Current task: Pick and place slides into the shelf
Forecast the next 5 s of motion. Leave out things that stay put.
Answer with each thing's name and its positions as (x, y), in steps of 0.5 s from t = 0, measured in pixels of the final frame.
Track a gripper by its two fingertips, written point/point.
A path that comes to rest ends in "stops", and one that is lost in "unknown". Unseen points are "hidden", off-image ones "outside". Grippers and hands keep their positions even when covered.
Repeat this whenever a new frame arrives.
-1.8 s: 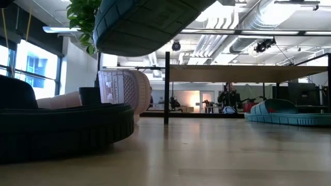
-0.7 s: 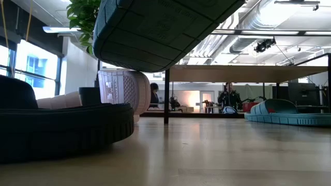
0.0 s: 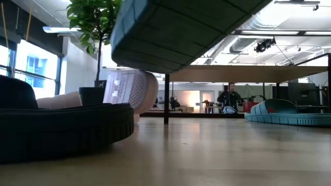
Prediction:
teal slide: (190, 19) (193, 19) (195, 20) (203, 22) (256, 52) (294, 73) (279, 97) (263, 111) (254, 113) stops
pink slide: (130, 93) (131, 93) (132, 93) (133, 95) (146, 103) (150, 106) stops
robot's left gripper: outside outside outside outside outside outside outside outside/(133, 10) (172, 13)/(151, 25) (182, 23)/(163, 34) (184, 23)/(165, 33)
robot's right gripper: outside outside outside outside outside outside (287, 83)/(284, 80) (280, 128)/(278, 125) (265, 120)/(264, 118) (258, 123)/(257, 121) (259, 124)/(256, 117)

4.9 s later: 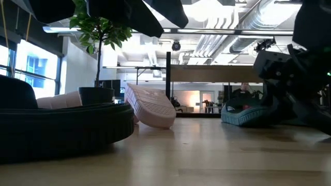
teal slide: (251, 112) (252, 112) (252, 112) (252, 112) (252, 112) (252, 112) (250, 112) (248, 112) (246, 113) (244, 113) (241, 113)
robot's right gripper: (258, 123)/(256, 118) (264, 128)/(262, 117) (262, 112)/(261, 100) (286, 73)/(283, 71) outside (260, 114)/(260, 114) (262, 120)/(262, 120) (268, 120)/(268, 120) (218, 88)/(218, 88) (211, 116)/(211, 116) (217, 119)/(217, 119)

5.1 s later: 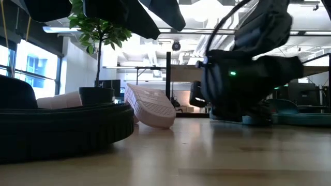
teal slide: (241, 113) (240, 112) (239, 112) (239, 112) (239, 112) (239, 112) (239, 112) (240, 112) (244, 111) (255, 111) (258, 111)
teal slide: (291, 114) (291, 114) (291, 114) (291, 114) (291, 114) (291, 114) (291, 114) (291, 114) (293, 114) (299, 114) (301, 114)
robot's right gripper: (213, 117)/(213, 117) (200, 113)/(200, 113) (197, 112)/(197, 112) (206, 88)/(206, 88) (253, 84)/(253, 83) (260, 95)/(255, 82) (260, 117)/(255, 105) (254, 119)/(251, 110) (258, 118)/(258, 117) (283, 116)/(283, 116) (287, 118)/(287, 117)

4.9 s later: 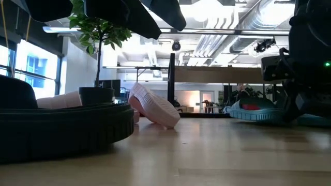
robot's right gripper: (288, 118)/(287, 118) (281, 120)/(279, 113) (283, 119)/(281, 110) (313, 97)/(311, 95) outside outside outside (327, 114)/(327, 114) outside outside (330, 116)/(330, 116)

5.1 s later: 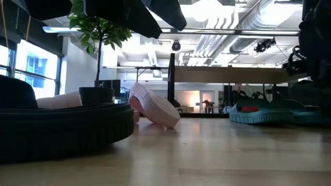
robot's left gripper: (182, 24)/(163, 33) (182, 24)/(163, 33) (182, 24)/(163, 33) (182, 24)/(163, 33) (182, 24)/(163, 33) (174, 32)/(154, 41) (128, 64)/(114, 72) (134, 90)/(124, 101) (146, 86)/(137, 98) (155, 84)/(145, 97) (158, 93)/(148, 104)
robot's right gripper: (328, 116)/(328, 116) (311, 99)/(311, 99) (272, 114)/(272, 114) (263, 120)/(263, 120) (267, 119)/(267, 119) (258, 111)/(258, 111) (231, 80)/(231, 80) (238, 78)/(238, 78) stops

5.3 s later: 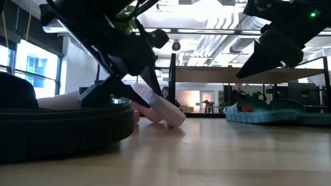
pink slide: (157, 105) (155, 103) (154, 90) (157, 47) (151, 27) (156, 27) (159, 27) (156, 26) (151, 30) (167, 27) (202, 0)
robot's left gripper: (161, 93)/(151, 104) (162, 96)/(160, 100) (152, 87)/(151, 89) (151, 22)/(150, 23) outside outside outside outside outside outside outside
robot's right gripper: (238, 76)/(238, 76) (238, 76)/(238, 76) (236, 74)/(236, 74) (226, 65)/(226, 65) outside outside outside outside outside outside outside

